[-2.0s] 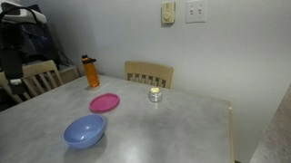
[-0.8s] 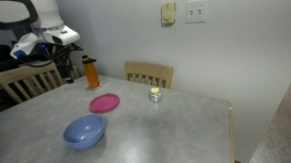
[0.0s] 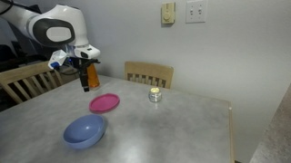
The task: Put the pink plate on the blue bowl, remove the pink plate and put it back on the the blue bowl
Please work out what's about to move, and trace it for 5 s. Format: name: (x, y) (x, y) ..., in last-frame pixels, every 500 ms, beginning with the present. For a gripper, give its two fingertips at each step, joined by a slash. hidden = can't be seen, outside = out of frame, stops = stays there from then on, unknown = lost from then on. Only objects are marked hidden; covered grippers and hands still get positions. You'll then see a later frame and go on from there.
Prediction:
pink plate: (105, 103) (105, 103) (105, 103) (105, 103) (105, 103) (105, 103) (108, 102) (113, 102) (111, 100) (106, 99) (100, 98)
gripper: (87, 91)/(86, 82) (88, 90)/(85, 82) (91, 90)/(85, 86) (100, 93)/(93, 90) (105, 97)/(98, 93) (106, 98)/(101, 95) (106, 98)/(104, 96) (108, 97)/(107, 97) (106, 92)/(105, 92) (104, 88)/(104, 88) (98, 88)/(98, 88)

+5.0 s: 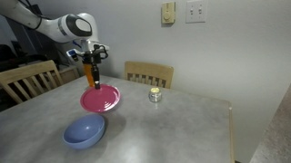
pink plate: (100, 98) (86, 112) (72, 127) (78, 128) (83, 125) (79, 128) (81, 124) (81, 124) (82, 125) stops
gripper: (98, 88)/(98, 88) (86, 97)/(86, 97) (76, 113)/(77, 113) (83, 113)/(83, 113) (88, 110)/(89, 109) (83, 113)/(84, 113) (84, 110)/(85, 110) (83, 110)/(84, 109) (84, 113)/(85, 113) (87, 115)/(87, 114) (88, 115)/(89, 113)

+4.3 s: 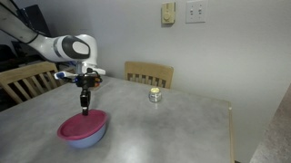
pink plate: (83, 124) (83, 125) (83, 126) (84, 126) (84, 126) (84, 126) (84, 126) (84, 125) (84, 124) (82, 125) (84, 112)
blue bowl: (85, 131) (85, 132) (85, 134) (85, 134) (85, 134) (85, 134) (85, 134) (85, 134) (84, 134) (82, 136) (81, 137)
gripper: (85, 115)/(86, 114) (88, 115)/(88, 114) (87, 113)/(90, 110) (82, 104)/(87, 101) (86, 96)/(91, 90) (93, 105)/(98, 94) (92, 111)/(97, 99) (94, 114)/(97, 107) (95, 112)/(95, 111) (88, 111)/(89, 110) (84, 95)/(84, 95)

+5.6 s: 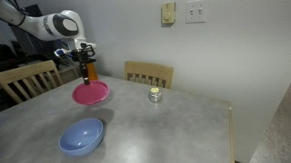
pink plate: (91, 92) (99, 100) (101, 103) stops
gripper: (88, 84)/(87, 84) (93, 92)/(93, 92) (94, 98)/(93, 97) (97, 94)/(92, 93) (101, 83)/(94, 82) (108, 86)/(103, 82) (109, 104)/(104, 97) (108, 109)/(103, 101) (108, 110)/(103, 101) (108, 109)/(104, 104) (106, 108)/(103, 104)

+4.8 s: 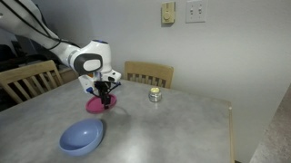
pink plate: (101, 103) (101, 103) (103, 102) (105, 102) (107, 99) (108, 96) (110, 93) (110, 95) (111, 98) stops
gripper: (106, 108)/(103, 104) (109, 109)/(105, 104) (110, 108)/(108, 106) (110, 106)/(109, 106) (110, 105)/(110, 104) (111, 97)/(110, 97) (111, 91)/(110, 91) (110, 84)/(109, 83) (109, 84)/(107, 82) (111, 96)/(105, 91) (115, 100)/(108, 93)

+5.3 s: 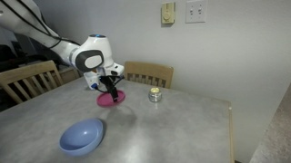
pink plate: (111, 98) (111, 98) (111, 97) (111, 97) (111, 96) (111, 95) (111, 94) (111, 97) (111, 102) (112, 113) (108, 127)
blue bowl: (81, 137) (81, 137) (81, 137) (81, 137) (81, 137) (81, 137) (81, 137) (81, 137) (80, 138) (76, 142) (64, 153)
gripper: (115, 101)/(110, 93) (114, 104)/(111, 95) (116, 106)/(113, 97) (117, 105)/(115, 100) (116, 103)/(116, 102) (116, 100)/(115, 99) (114, 96)/(114, 95) (117, 101)/(116, 100) (118, 102)/(117, 101) (125, 110)/(123, 109) (127, 125)/(125, 124)

